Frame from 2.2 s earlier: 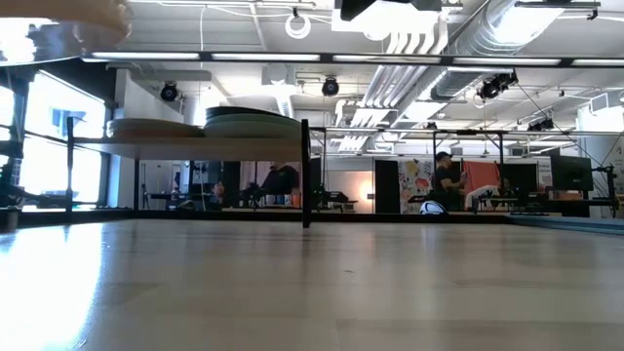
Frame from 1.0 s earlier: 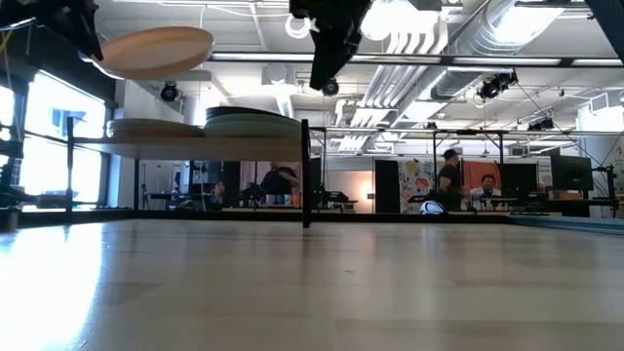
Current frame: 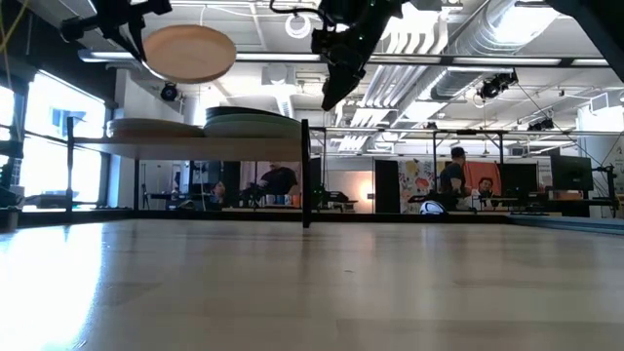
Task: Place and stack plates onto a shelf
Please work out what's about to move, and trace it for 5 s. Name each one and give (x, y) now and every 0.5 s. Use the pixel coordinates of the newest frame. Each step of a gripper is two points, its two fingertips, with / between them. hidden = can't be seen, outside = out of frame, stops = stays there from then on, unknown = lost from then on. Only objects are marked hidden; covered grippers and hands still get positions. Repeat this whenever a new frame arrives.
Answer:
peach plate: (188, 54) (160, 93) (161, 109) (162, 121) (164, 124) stops
robot's left gripper: (144, 60)/(145, 60) (114, 84)/(114, 84) (116, 102)/(116, 102) (119, 115)/(122, 115) (116, 117)/(120, 118) (120, 118)/(123, 118) (120, 118)/(127, 118) (120, 118)/(134, 118) (118, 98)/(130, 97) (165, 52)/(172, 48) (175, 55)/(176, 49)
robot's right gripper: (322, 108)/(324, 109) (325, 109)/(326, 111) (327, 110)/(327, 112) (330, 111)/(330, 113) (330, 111)/(330, 113) (330, 111)/(330, 113) (330, 111)/(330, 113) (330, 111)/(330, 113) (330, 111)/(330, 113) (313, 100)/(317, 105) (293, 84)/(302, 93)

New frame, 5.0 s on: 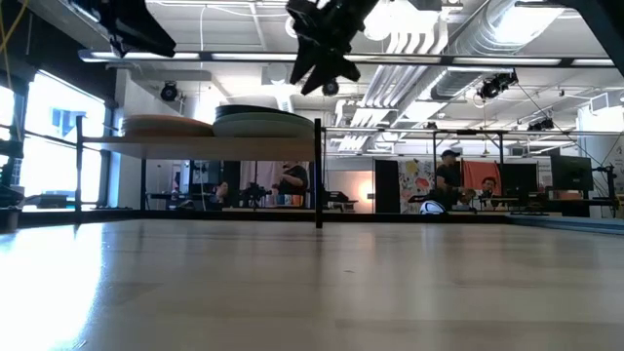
robot's left gripper: (175, 55)/(176, 49) (160, 59)/(157, 51) (167, 82)/(164, 75) (173, 105)/(172, 100) (174, 119)/(174, 113) stops
robot's right gripper: (293, 84)/(302, 93) (257, 48)/(267, 60) (256, 48)/(266, 60) (258, 51)/(268, 62) outside/(329, 4) outside (479, 8)/(476, 22) (473, 57)/(467, 70) (493, 65)/(485, 78) (492, 97)/(485, 109) (492, 98)/(484, 112)

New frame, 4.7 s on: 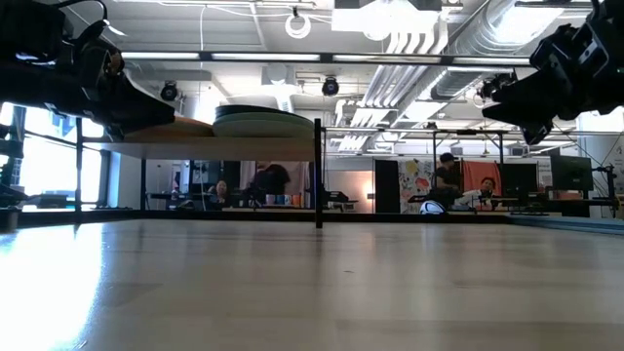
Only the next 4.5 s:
robot's left gripper: (175, 118)/(174, 113) (174, 114)/(173, 108) (161, 84)/(153, 75) (149, 75)/(138, 64) stops

